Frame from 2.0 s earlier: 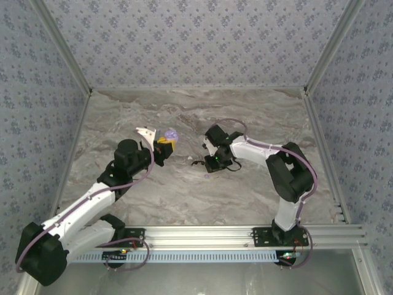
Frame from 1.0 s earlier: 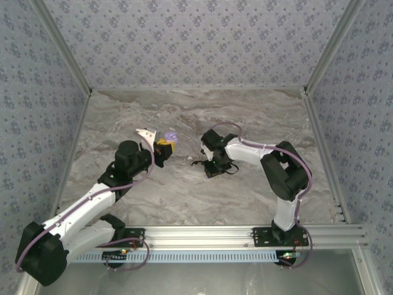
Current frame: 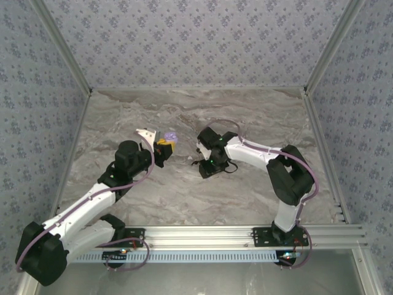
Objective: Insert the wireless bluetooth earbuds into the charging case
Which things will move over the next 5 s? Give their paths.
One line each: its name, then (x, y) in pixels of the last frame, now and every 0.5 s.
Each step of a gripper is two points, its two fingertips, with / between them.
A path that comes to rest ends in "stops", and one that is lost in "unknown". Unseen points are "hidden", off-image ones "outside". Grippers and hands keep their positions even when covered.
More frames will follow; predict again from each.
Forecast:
purple charging case: (171, 138) (171, 138) (171, 138) (171, 138) (171, 139) (171, 139) (172, 139) (177, 141) (181, 143) (184, 144) (185, 139)
robot's left gripper: (169, 142)/(172, 143) (169, 142)/(172, 143) (169, 142)/(172, 143) (169, 142)/(172, 143) (169, 143)/(172, 144) (169, 143)/(172, 144) (170, 143)/(173, 144) (175, 145)/(178, 146) (180, 147)/(182, 148) (183, 147)/(186, 148) (184, 143)/(187, 143)
robot's right gripper: (205, 175)/(211, 173) (202, 175)/(209, 171) (203, 176)/(209, 173) (204, 179)/(210, 176) (204, 179)/(210, 176) (206, 178)/(210, 176) (206, 177)/(210, 175) (210, 173)/(215, 172) (215, 169)/(220, 169) (217, 158)/(221, 159) (213, 142)/(216, 142)

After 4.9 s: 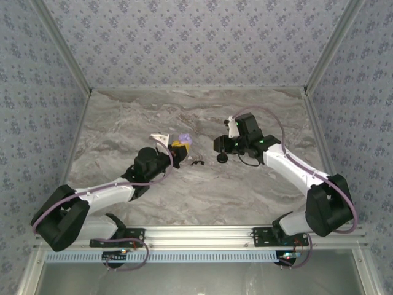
purple charging case: (185, 140) (188, 137) (197, 131) (202, 130) stops
robot's left gripper: (184, 143)/(187, 144) (186, 141)/(188, 142) (196, 134)/(199, 135) (202, 134)/(204, 135) (204, 133)/(206, 134) (204, 134)/(206, 135) (204, 133)/(206, 135) (203, 133)/(206, 134) (203, 135)/(206, 136) stops
robot's right gripper: (214, 145)/(217, 146) (208, 129)/(211, 129) (205, 120)/(208, 120) (203, 120)/(206, 119) (202, 120)/(205, 120) (202, 122)/(205, 122) (202, 124)/(206, 123) (203, 124)/(206, 124) (203, 127)/(206, 126) stops

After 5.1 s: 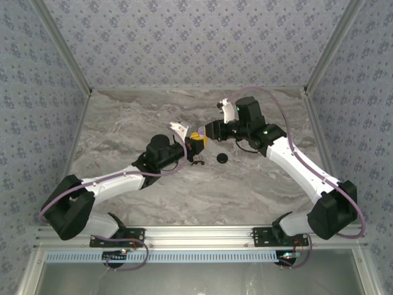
purple charging case: (204, 132) (204, 132) (204, 132) (204, 133) (204, 133) (206, 135) (208, 137) stops
robot's left gripper: (203, 136)/(205, 138) (203, 136)/(205, 138) (203, 137)/(206, 138) (204, 137)/(206, 139) (204, 138)/(206, 140) (202, 136)/(204, 138) (206, 140)/(208, 143) stops
robot's right gripper: (204, 129)/(208, 128) (205, 130)/(210, 128) (206, 129)/(209, 128) (203, 130)/(206, 129) (202, 130)/(208, 128) (222, 123)/(228, 123) (224, 132)/(228, 133) (216, 137)/(218, 137) (211, 136)/(213, 136) (210, 135)/(213, 135) (214, 132)/(216, 131)

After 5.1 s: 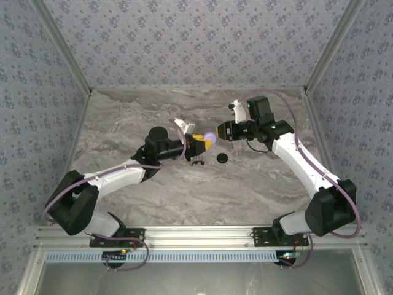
purple charging case: (210, 138) (202, 122) hidden (198, 118) stops
robot's left gripper: (208, 140)/(209, 142) (197, 123)/(200, 123) (194, 121)/(197, 120) (195, 118)/(198, 118) (194, 121)/(200, 119) (180, 121)/(190, 119) (167, 130)/(179, 128) (159, 142)/(171, 140) (157, 146)/(168, 144) stops
robot's right gripper: (217, 132)/(220, 131) (232, 142)/(237, 142) (236, 154)/(242, 154) (239, 156)/(245, 157) (240, 157)/(246, 158) (237, 159)/(246, 161) (224, 159)/(239, 159) (218, 153)/(234, 152) (216, 156)/(230, 154) (218, 157)/(226, 155) (209, 160)/(216, 156)

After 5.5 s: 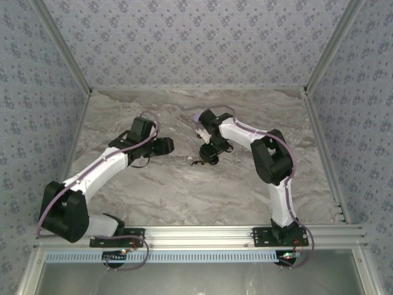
robot's left gripper: (160, 148)/(171, 146) (189, 140)/(194, 140) (202, 146)/(203, 146) (205, 151)/(205, 151) (204, 155)/(204, 155) (202, 156)/(203, 156) (202, 154)/(207, 154) (204, 155)/(209, 154) (204, 155)/(210, 154) (205, 159)/(211, 157) (207, 158)/(211, 156)
robot's right gripper: (207, 159)/(218, 153) (223, 156)/(232, 155) (222, 165)/(226, 165) (220, 163)/(223, 163) (218, 157)/(221, 158) (221, 155)/(224, 156) (218, 158)/(223, 160) (215, 157)/(219, 158) stops

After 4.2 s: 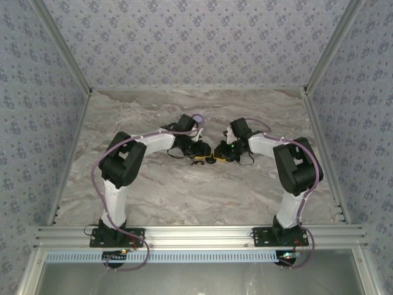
black charging case: (211, 159) (211, 158) (212, 157) (211, 156) (210, 156) (209, 156) (208, 140) (207, 128) stops
robot's left gripper: (204, 157)/(210, 156) (206, 159)/(212, 157) (208, 156)/(212, 154) (210, 155)/(214, 154) (207, 157)/(212, 156) (208, 156)/(211, 155) (203, 135)/(206, 134) (204, 126)/(205, 126) (207, 128)/(208, 128) stops
robot's right gripper: (215, 157)/(218, 158) (214, 157)/(217, 158) (215, 156)/(218, 157) (216, 158)/(219, 159) (216, 158)/(219, 159) (217, 158)/(220, 159) (226, 136)/(233, 139) (220, 130)/(225, 130) (213, 130)/(217, 129) (212, 130)/(214, 129) (212, 130)/(214, 129)

